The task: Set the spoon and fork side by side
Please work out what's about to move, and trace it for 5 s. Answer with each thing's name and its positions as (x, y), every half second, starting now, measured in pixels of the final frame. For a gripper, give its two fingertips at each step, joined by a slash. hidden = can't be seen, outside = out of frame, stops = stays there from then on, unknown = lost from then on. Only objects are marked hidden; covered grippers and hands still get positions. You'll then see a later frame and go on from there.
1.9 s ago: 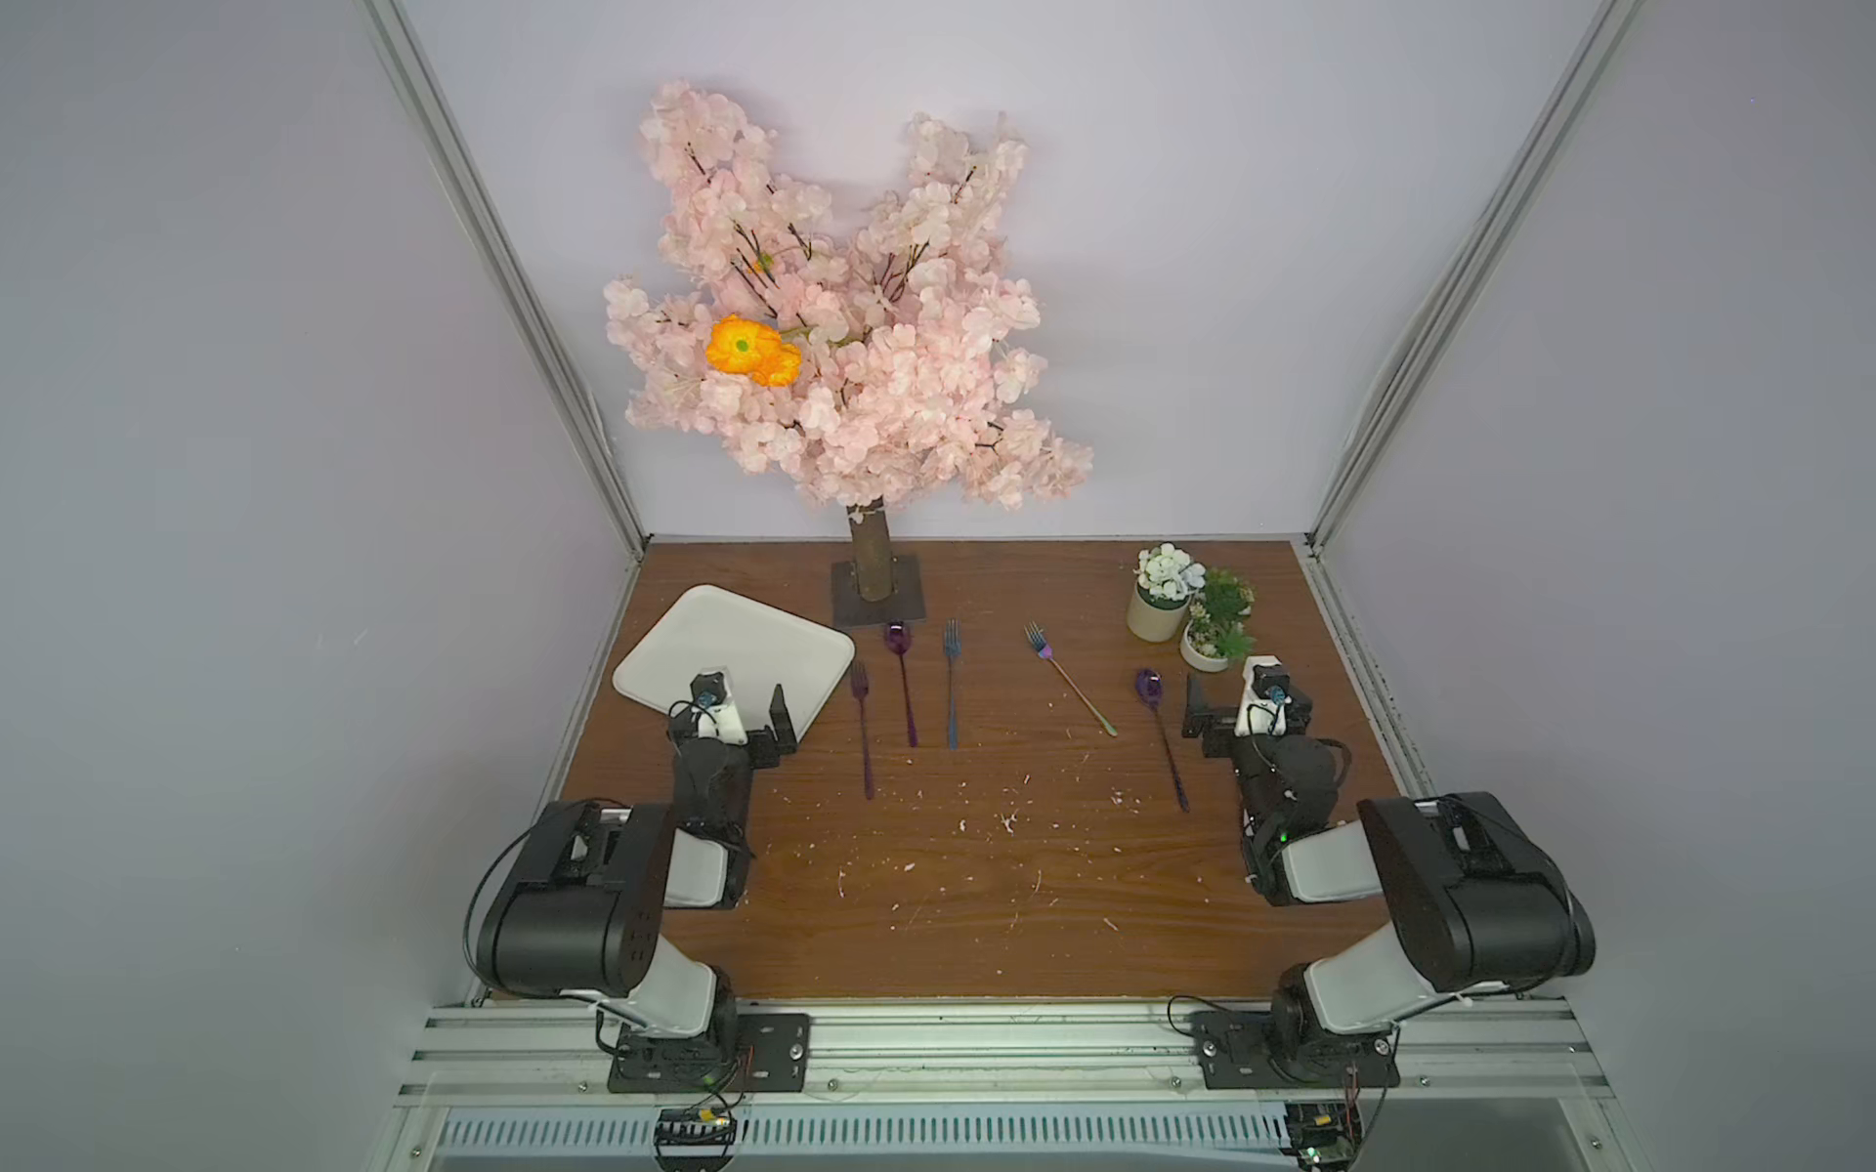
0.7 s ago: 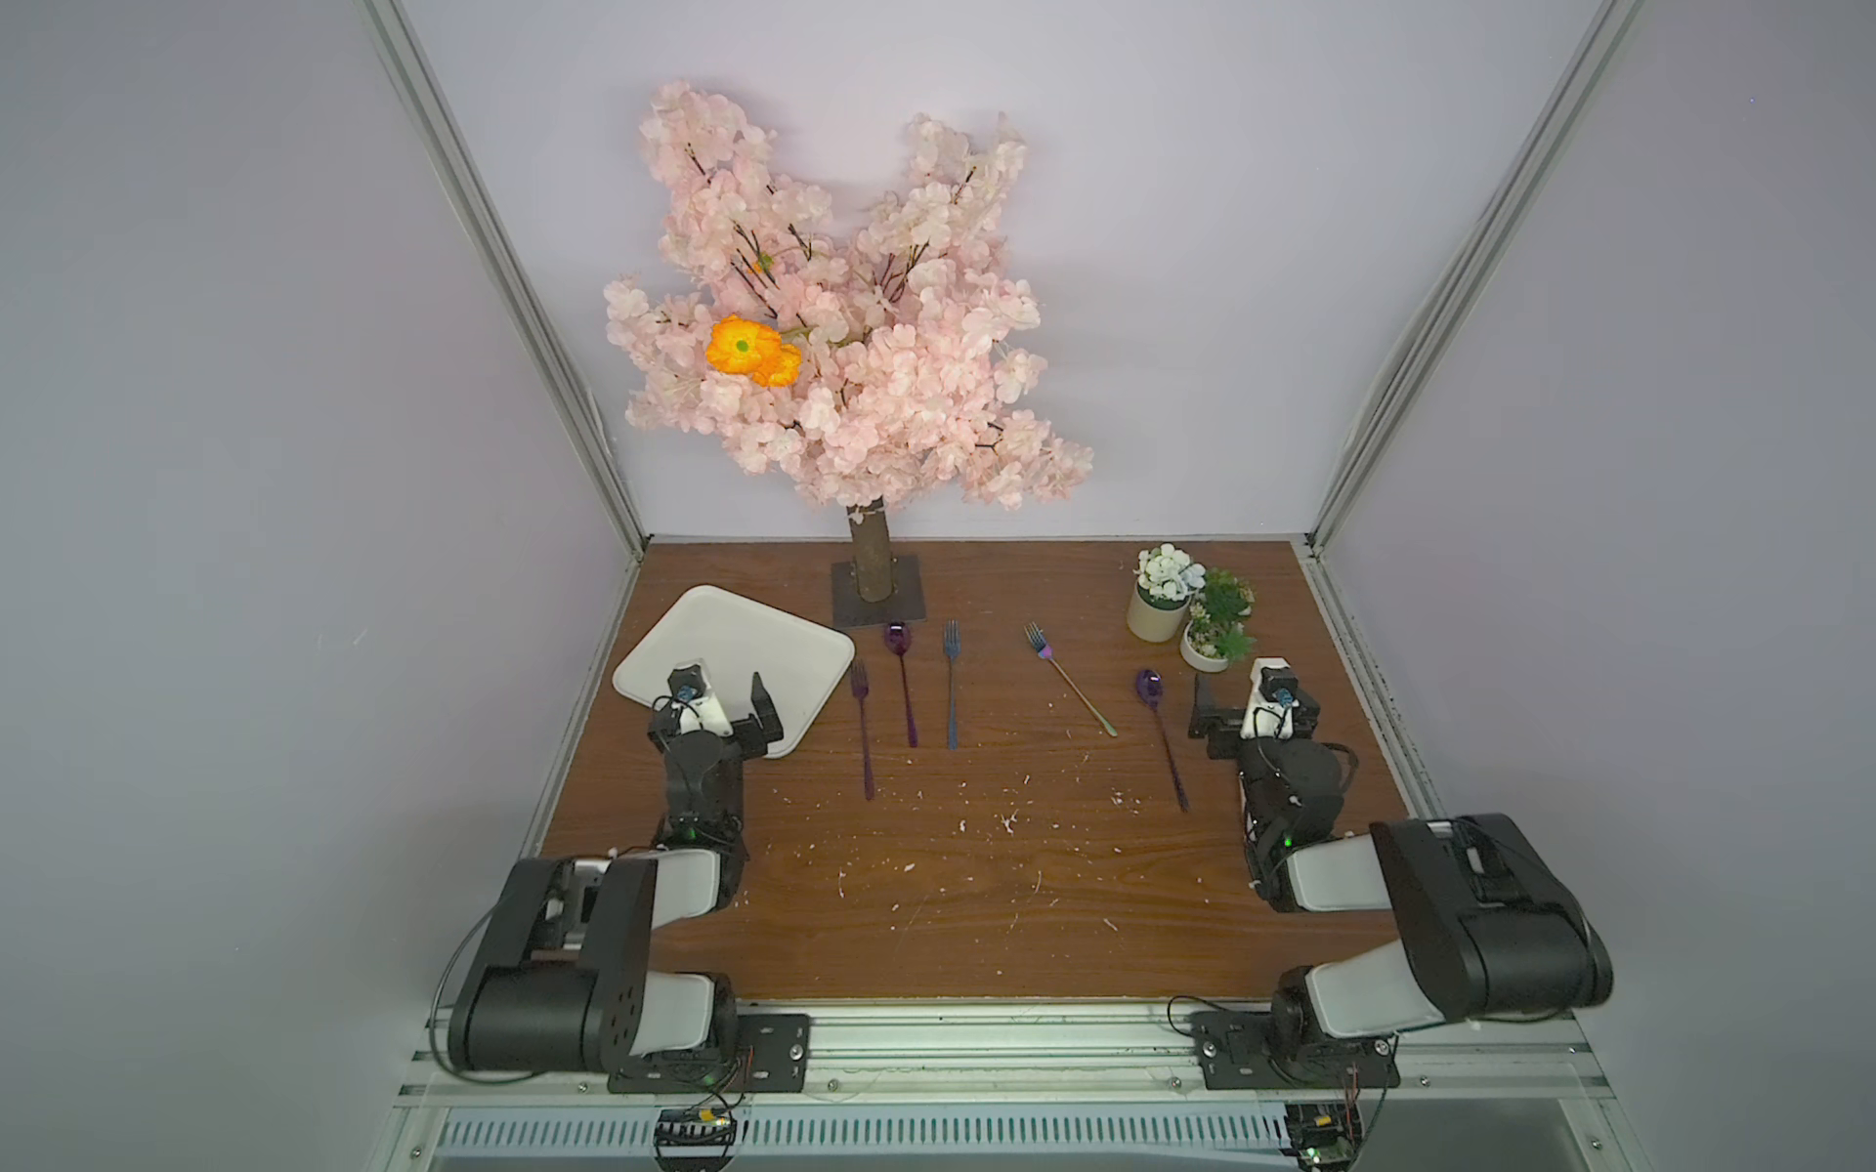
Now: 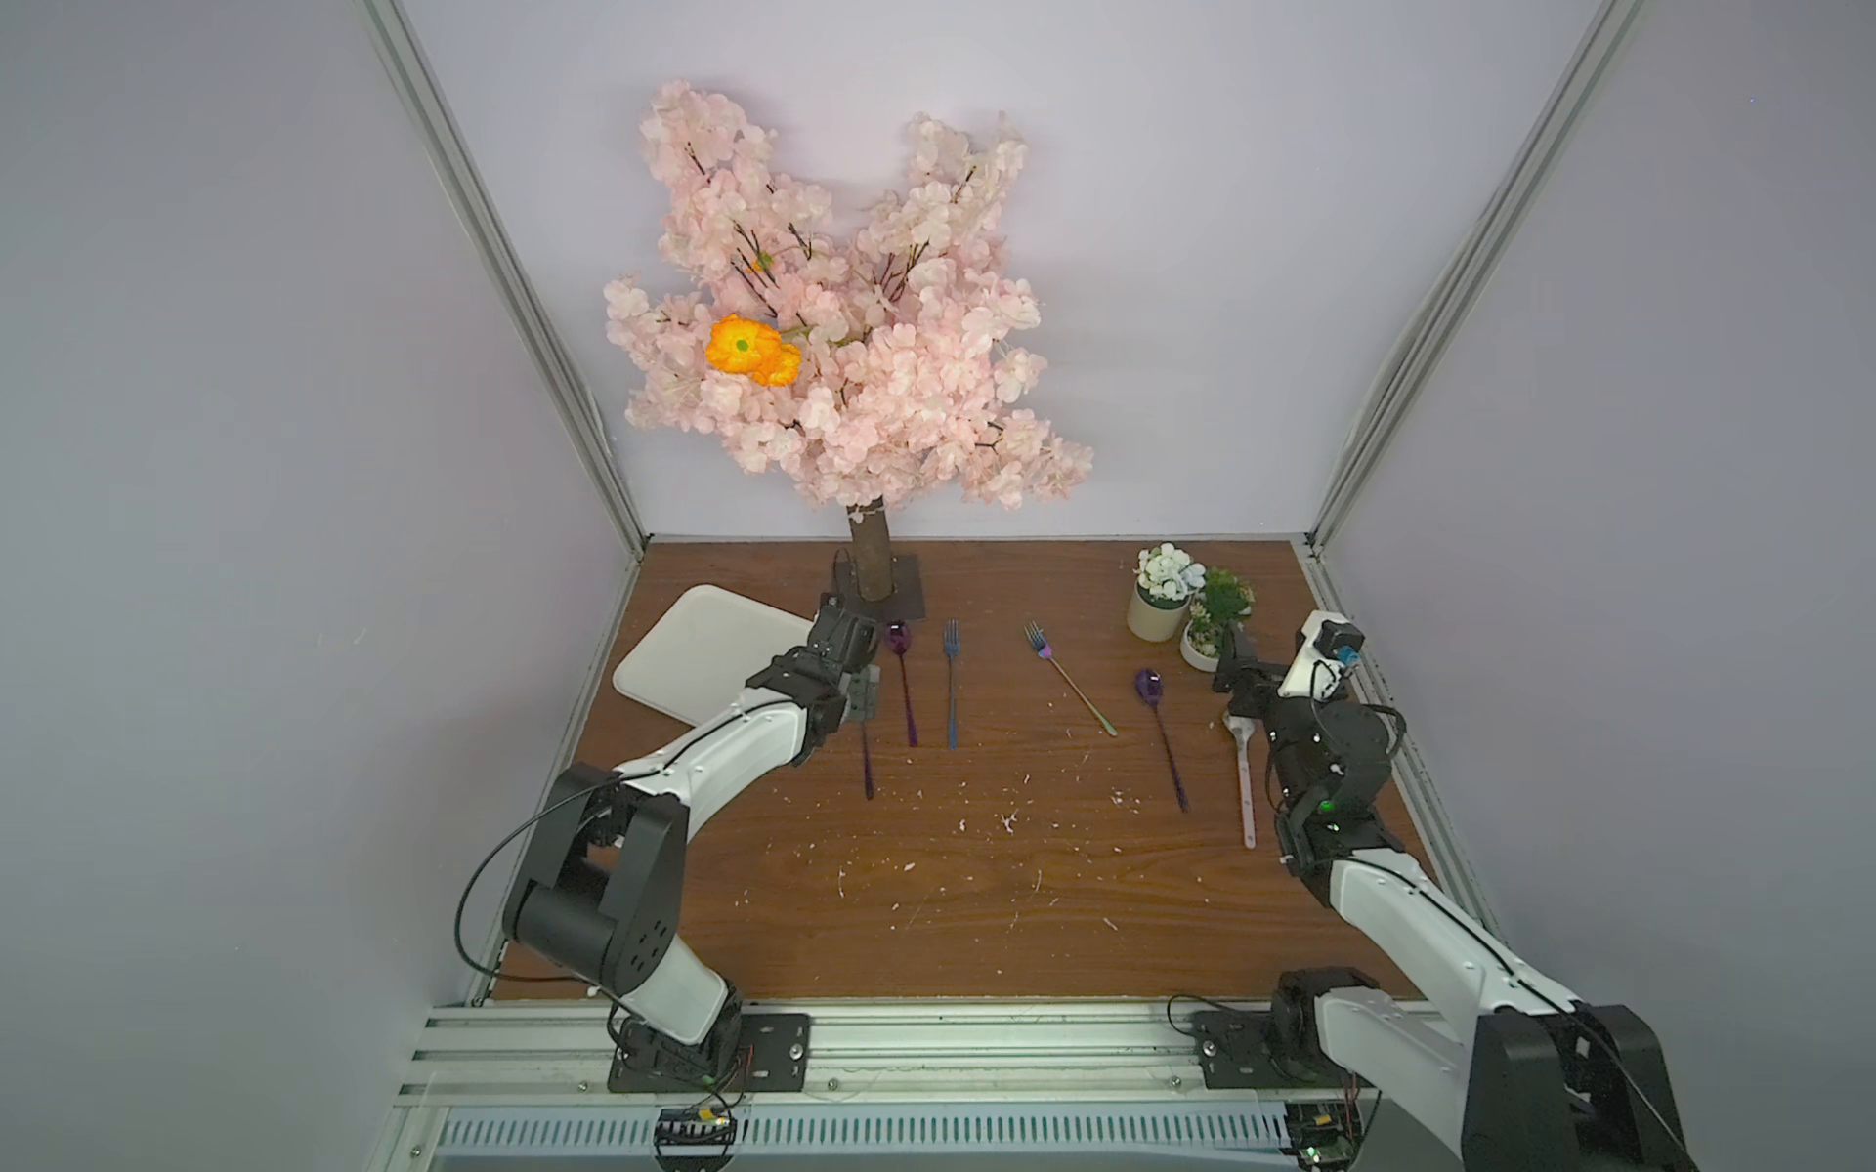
white tray: (736, 668) (736, 668) (736, 668) (736, 668) (738, 686) (741, 717) (762, 738) (797, 760) (824, 776) stops
robot's left gripper: (795, 678)/(856, 684) (811, 721)/(850, 739) (795, 726)/(824, 737) (802, 733)/(816, 738) (801, 752)/(803, 753) (842, 772)/(842, 772) (870, 777)/(870, 777) (916, 843)/(928, 846) (890, 757)/(961, 768) (744, 689)/(823, 674) (731, 697)/(811, 683)
robot's right gripper: (1231, 623)/(1294, 632) (1239, 622)/(1302, 633) (1244, 624)/(1307, 636) (1252, 627)/(1315, 641) (1257, 626)/(1317, 640) (1254, 626)/(1313, 640) (1176, 633)/(1218, 642) (1068, 714)/(1096, 724) (1005, 758)/(1031, 762) (936, 798)/(954, 802) (928, 790)/(941, 795)

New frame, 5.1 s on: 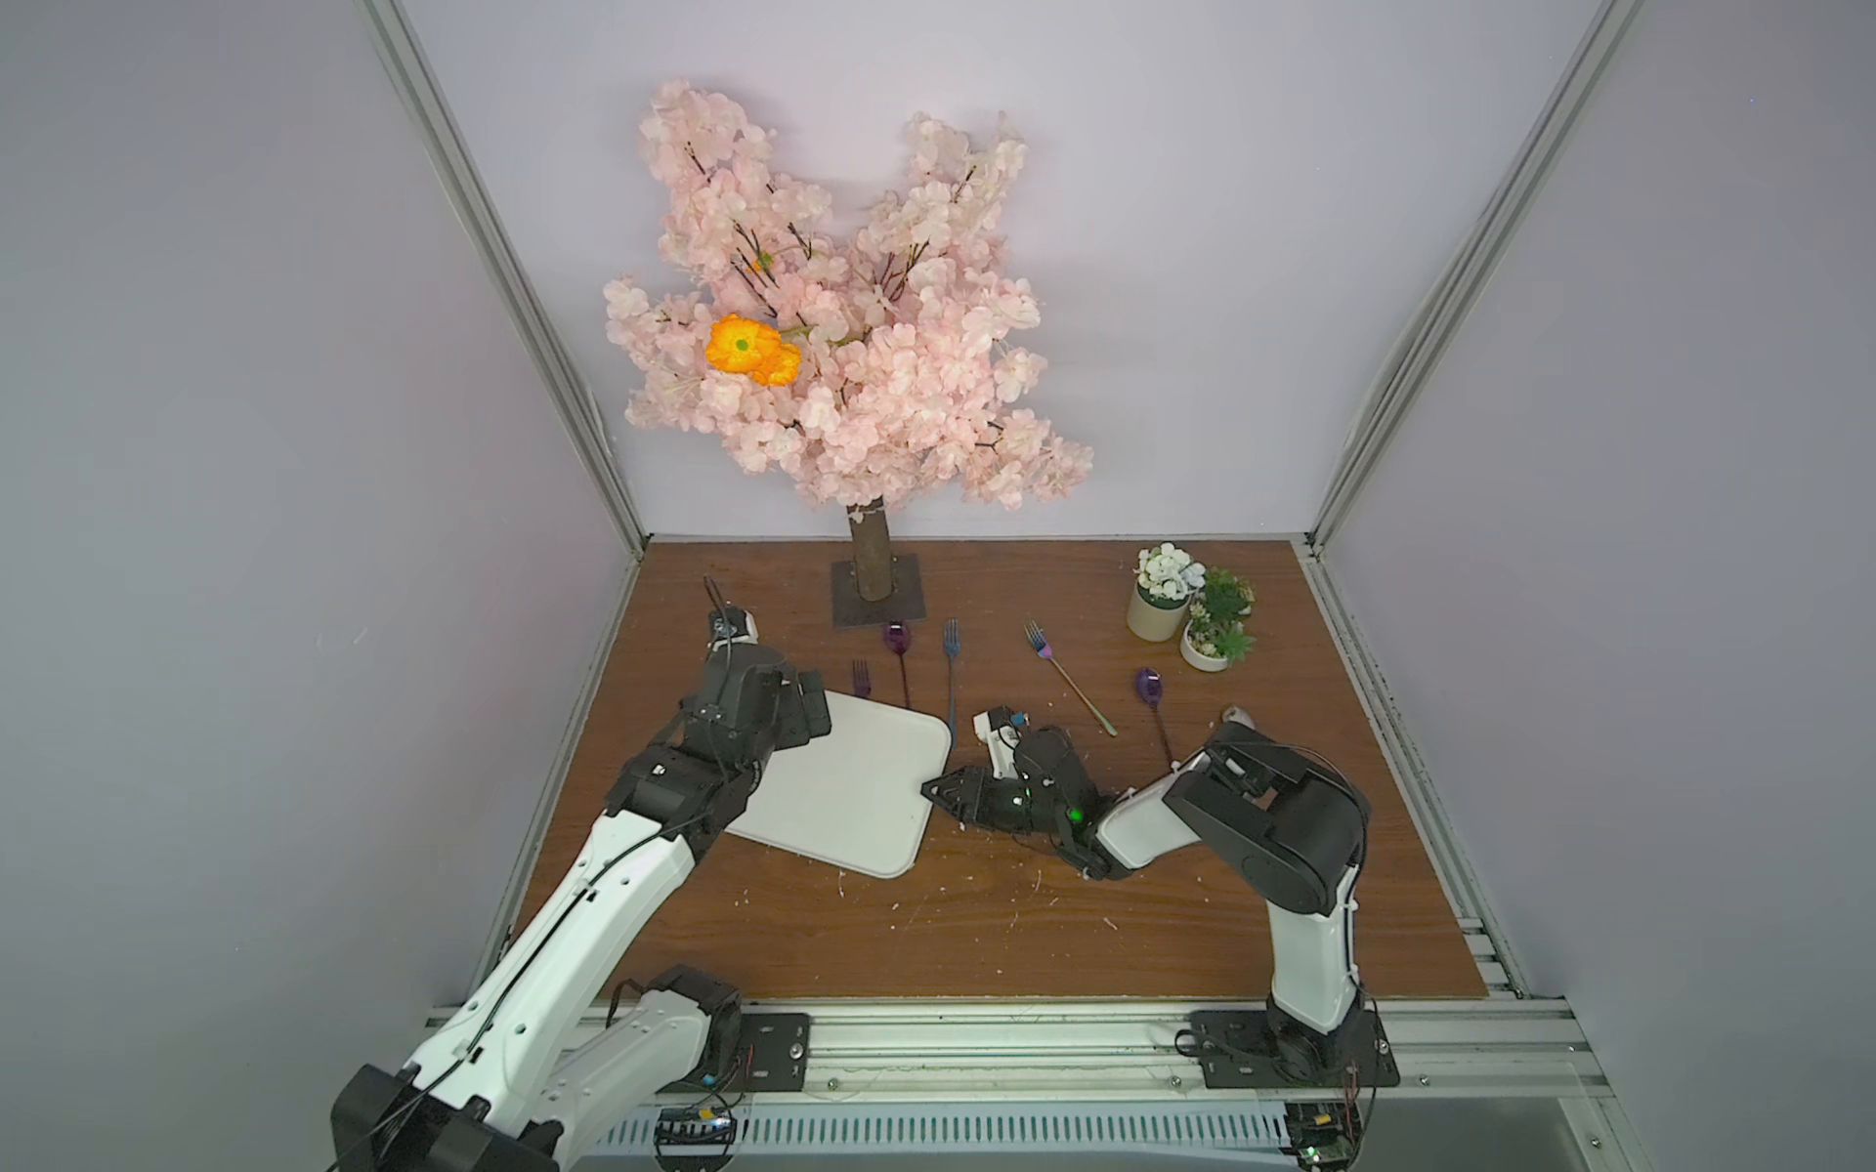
white tray: (824, 776) (815, 785) (856, 814) (955, 845) (987, 856) stops
robot's left gripper: (730, 698)/(810, 683) (722, 696)/(803, 681) (718, 694)/(800, 679) (721, 691)/(803, 677) (730, 697)/(810, 684) (731, 697)/(809, 679) (738, 701)/(813, 680) (737, 706)/(810, 680) (756, 721)/(826, 697) stops
robot's right gripper: (925, 789)/(938, 795) (925, 785)/(927, 786) (959, 789)/(960, 789) (1085, 822)/(1085, 822) (1096, 833)/(1096, 833) (1101, 835)/(1101, 835) (1096, 831)/(1115, 837) (1112, 732)/(1173, 738) (1098, 671)/(1147, 659) (1052, 684)/(1086, 669) (1055, 667)/(1081, 656)

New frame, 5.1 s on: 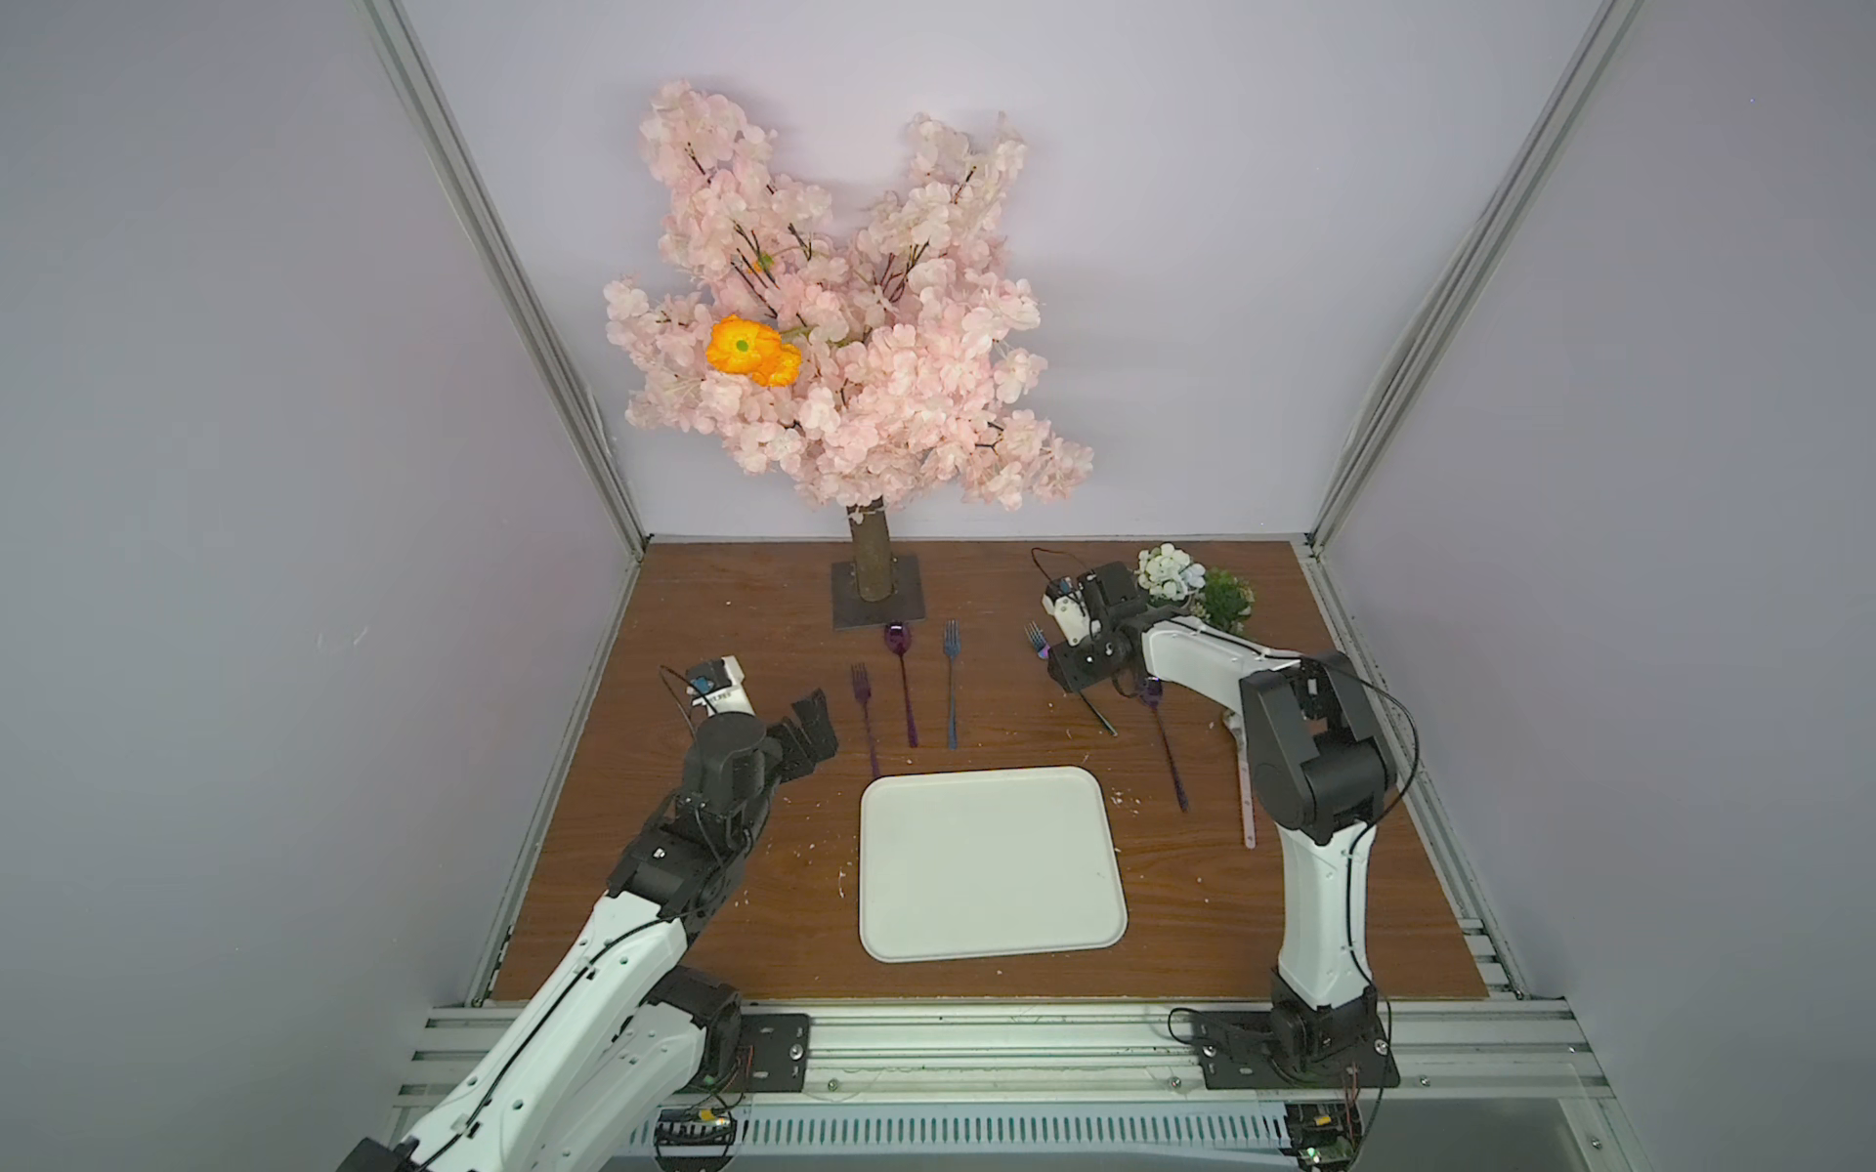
iridescent fork: (1070, 677) (1074, 680) (1076, 680) (1114, 718) (1096, 752) (1041, 779) (923, 861) (891, 873) stops
robot's right gripper: (1054, 668)/(1077, 658) (1056, 667)/(1076, 658) (1068, 667)/(1072, 665) (1107, 700)/(1108, 700) (1125, 721)/(1125, 721) (1037, 765)/(1037, 765) (920, 839)/(920, 839) (891, 852)/(891, 852) stops

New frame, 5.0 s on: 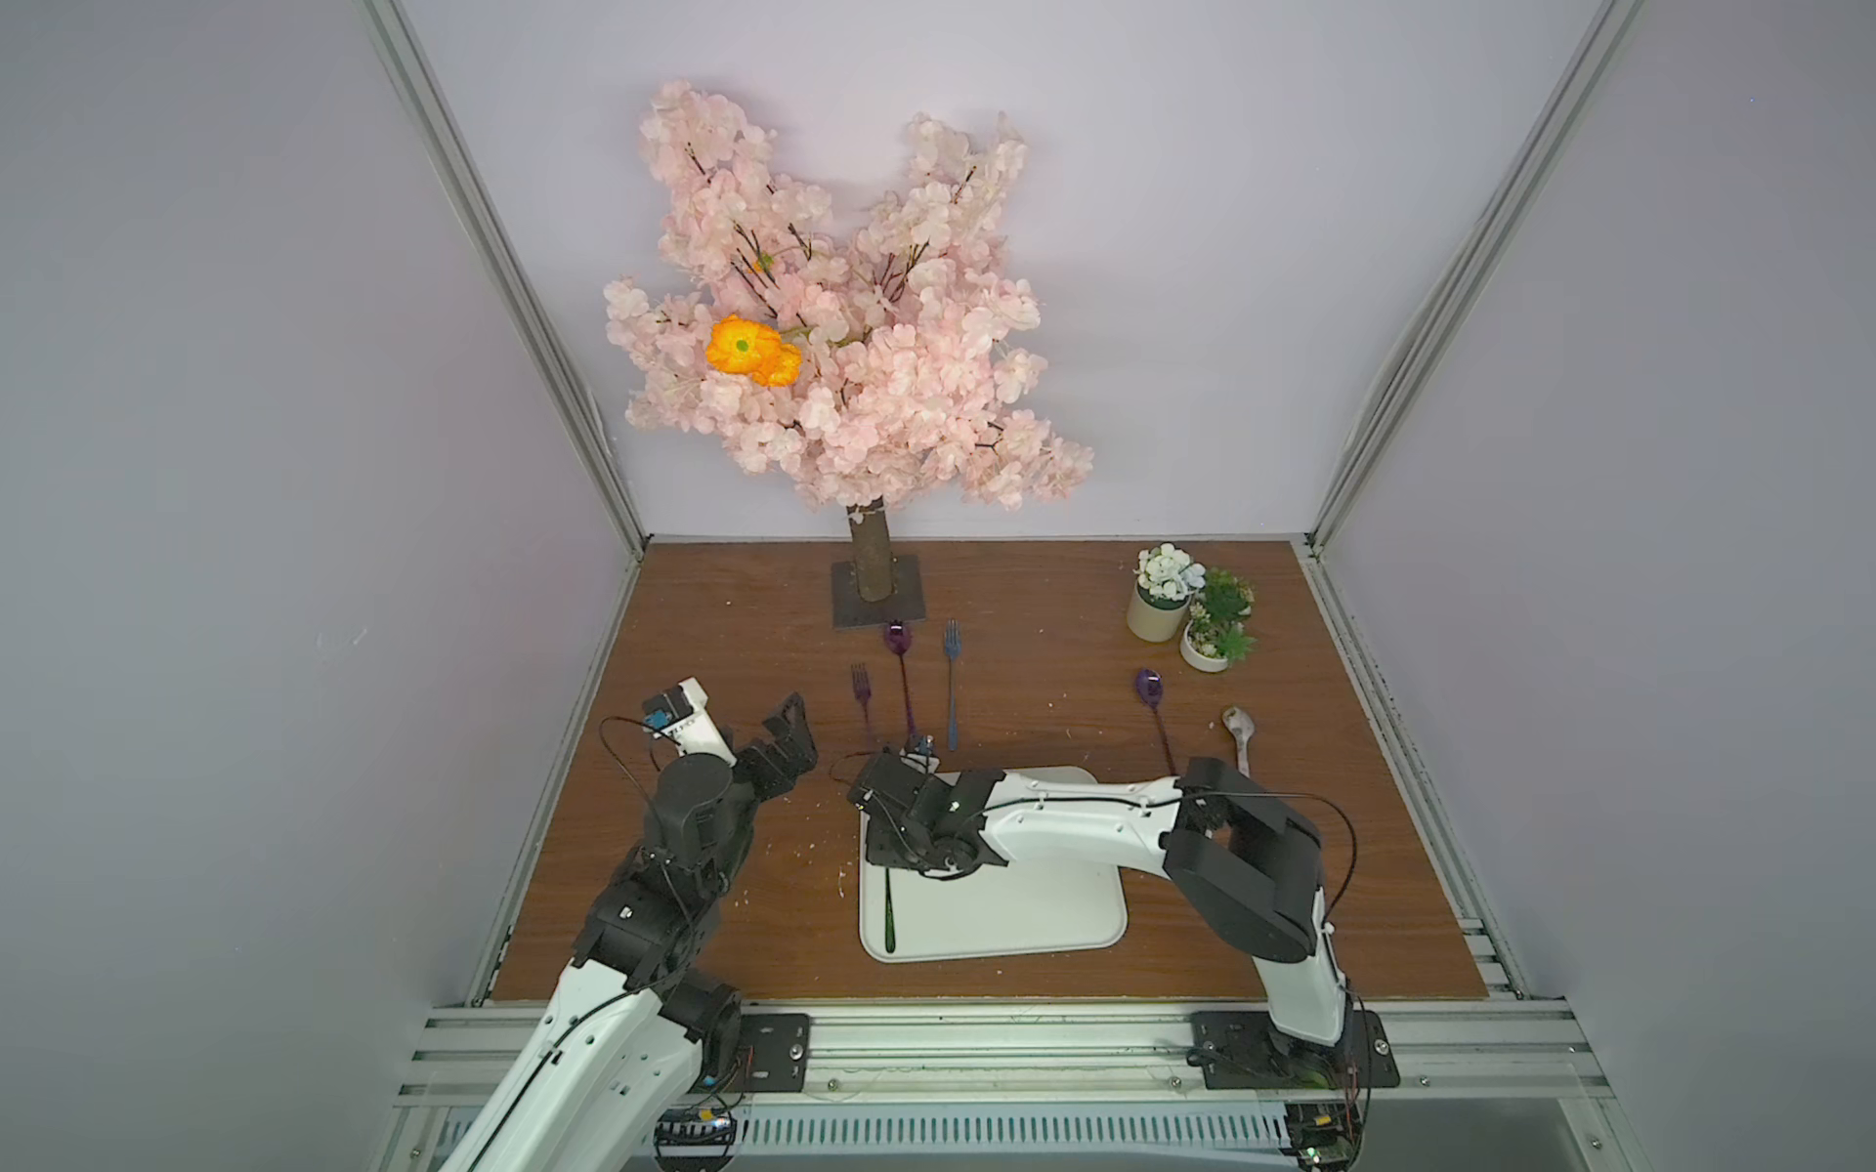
dark violet spoon: (1161, 730) (1161, 730) (1161, 730) (1161, 730) (1161, 730) (1164, 728) (1151, 734) (1008, 794) (921, 858) stops
robot's right gripper: (884, 843)/(894, 845) (882, 829)/(914, 830) (1103, 708)/(1141, 711) (1158, 743)/(1184, 742) (1151, 725)/(1170, 724) (1163, 715)/(1164, 715) (1161, 707)/(1161, 707) (1004, 778)/(1005, 778) (917, 845)/(917, 845) stops

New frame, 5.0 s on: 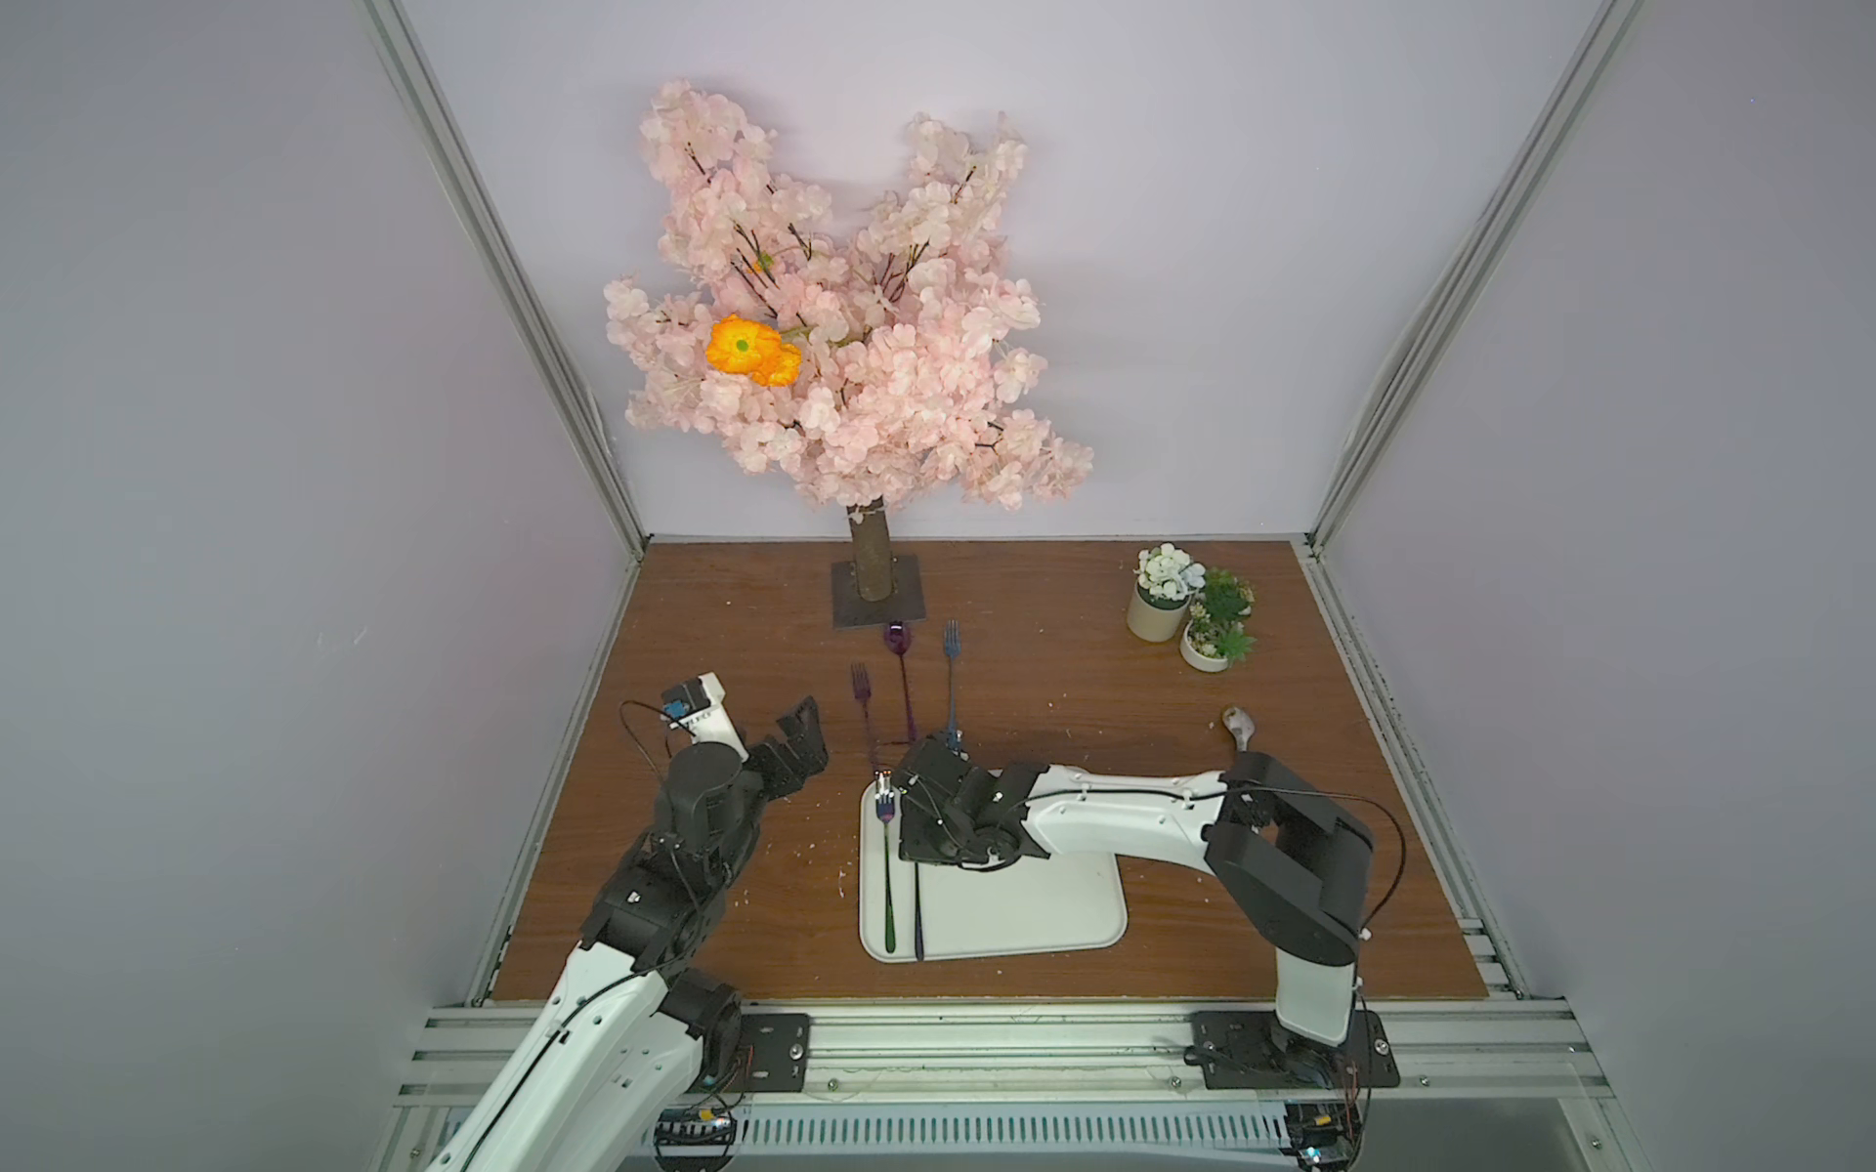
blue fork: (953, 683) (953, 683) (953, 683) (953, 683) (953, 683) (953, 683) (953, 683) (954, 682) (963, 674) (971, 673) (973, 776)
robot's right gripper: (915, 843)/(915, 843) (913, 841)/(913, 841) (913, 840)/(917, 841) (906, 840)/(922, 842) (897, 775)/(932, 773) (941, 665)/(968, 663) (940, 670)/(964, 668) (948, 666)/(963, 665) (965, 656)/(965, 656) (972, 624)/(972, 624) (972, 793)/(973, 793)

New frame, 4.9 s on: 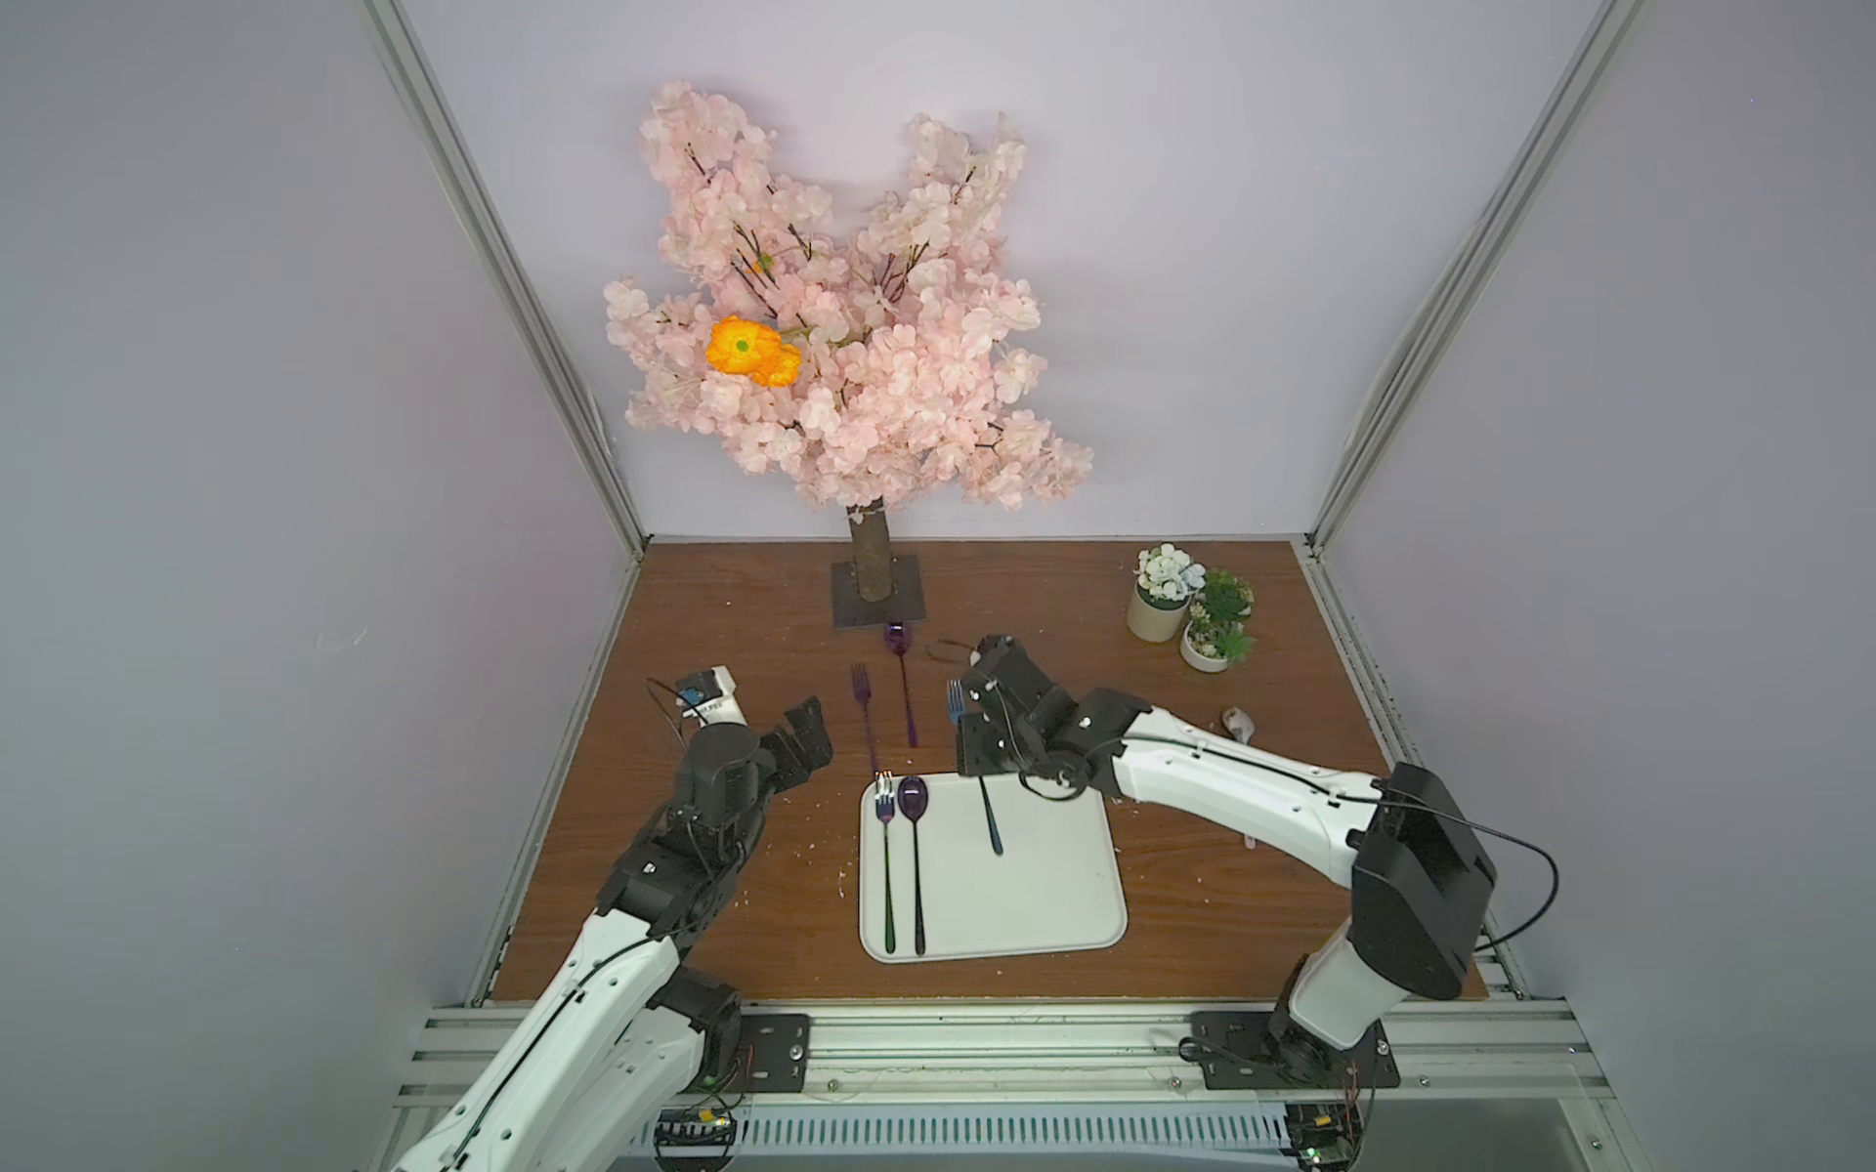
blue fork: (973, 762) (971, 833) (970, 856) stops
robot's left gripper: (745, 729)/(813, 702) (755, 723)/(822, 698) (758, 720)/(824, 697) (776, 713)/(847, 706) (774, 720)/(845, 713) (773, 720)/(844, 713) (782, 723)/(852, 717) (807, 725)/(873, 719) (804, 722)/(870, 716) (802, 721)/(868, 713) (822, 720)/(883, 715)
robot's right gripper: (969, 742)/(969, 742) (966, 834)/(966, 834) (965, 837)/(965, 837) (965, 834)/(966, 834) (961, 835)/(964, 835) (956, 838)/(970, 840) (975, 778)/(1007, 783) (1205, 733)/(1237, 748) (1233, 758)/(1259, 768) (1234, 751)/(1247, 755) (1234, 736)/(1238, 737)

